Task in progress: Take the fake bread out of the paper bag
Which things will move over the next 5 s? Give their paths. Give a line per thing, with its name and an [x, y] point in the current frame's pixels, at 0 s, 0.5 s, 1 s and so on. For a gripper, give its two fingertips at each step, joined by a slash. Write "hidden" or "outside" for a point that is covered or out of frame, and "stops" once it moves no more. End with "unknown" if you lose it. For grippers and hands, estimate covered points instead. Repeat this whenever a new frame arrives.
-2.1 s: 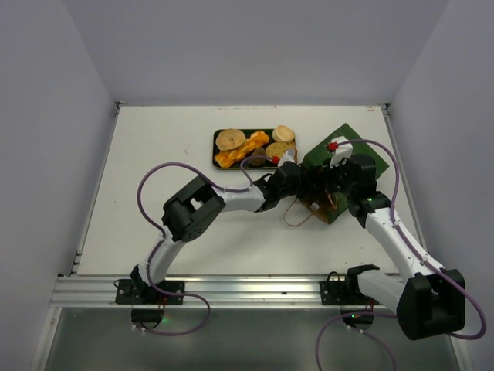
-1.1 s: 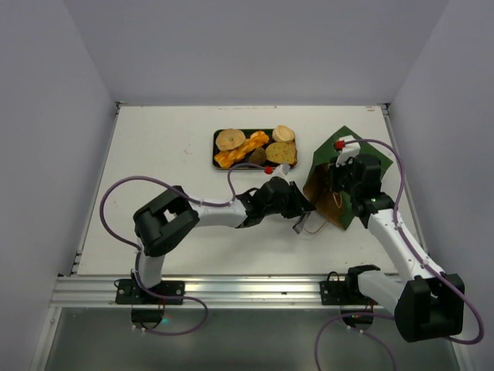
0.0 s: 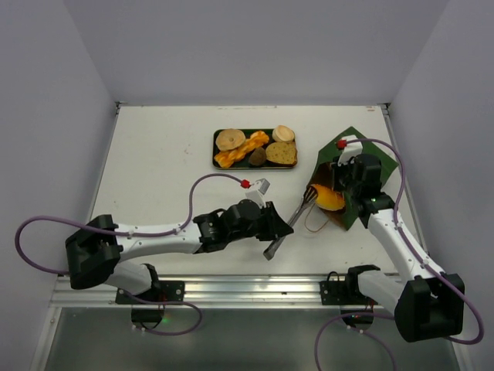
orange oval bread roll: [327, 197] [304, 200] [268, 151] [258, 129] [263, 127] [263, 131] [263, 135] [263, 135] [262, 134] [266, 133] [272, 133]
metal tongs: [291, 223] [265, 225] [241, 175] [236, 151] [240, 148] [241, 150] [240, 153] [239, 153] [237, 151] [239, 150] [242, 149]
robot's left gripper: [289, 230]/[292, 230] [261, 232]/[264, 232] [233, 173]/[237, 173] [235, 160]/[238, 159] [240, 156]/[243, 154] [239, 158]/[242, 157] [239, 160]/[242, 159] [238, 159]/[242, 158] [236, 159]/[240, 158] [237, 157]/[240, 156] [240, 157]/[244, 156]

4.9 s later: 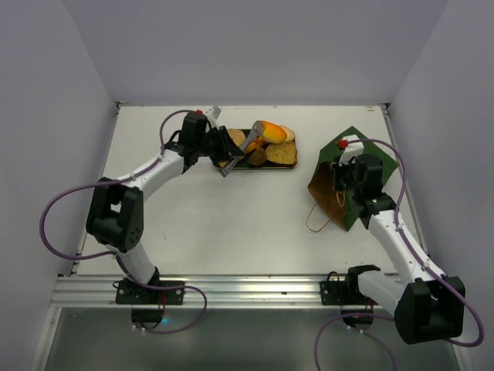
metal tongs: [242, 148] [242, 150] [240, 152] [238, 152] [238, 151] [237, 151] [237, 151] [237, 151] [236, 150] [234, 153] [231, 149]
robot's left gripper: [240, 156]/[243, 155] [238, 158]/[243, 156] [236, 161]/[242, 158] [234, 161]/[240, 157] [233, 161]/[240, 157] [232, 161]/[239, 157] [231, 161]/[239, 157] [231, 159]/[239, 155] [230, 159]/[238, 155] [227, 162]/[235, 158] [225, 158]/[233, 155]

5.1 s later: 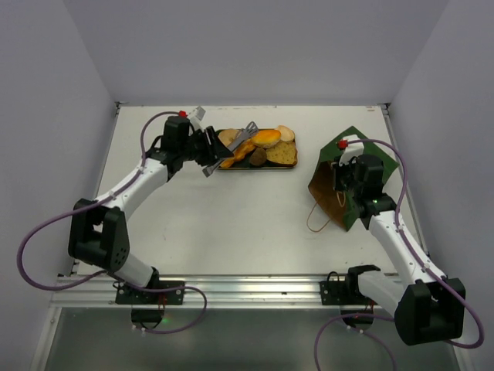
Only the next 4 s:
green paper bag: [349, 177] [345, 177] [342, 178] [331, 175] [326, 175] [334, 175] [342, 169] [344, 164] [346, 160]
metal tongs: [231, 148] [219, 166] [224, 217] [220, 220] stops
robot's left gripper: [224, 158]/[233, 155] [213, 176]/[222, 179] [215, 222]/[224, 225] [207, 226]/[222, 231] [202, 222]/[225, 228] [193, 211]/[218, 215] [184, 209]/[210, 211] [184, 208]/[209, 210] [181, 200]/[207, 202]
robot's right gripper: [332, 171]/[333, 170] [327, 173]/[328, 173] [328, 177]/[329, 176] [325, 175]/[325, 174] [337, 156]/[338, 156] [352, 149]/[353, 149] [356, 154]/[357, 155] [355, 146]/[377, 150] [377, 129]/[414, 132]

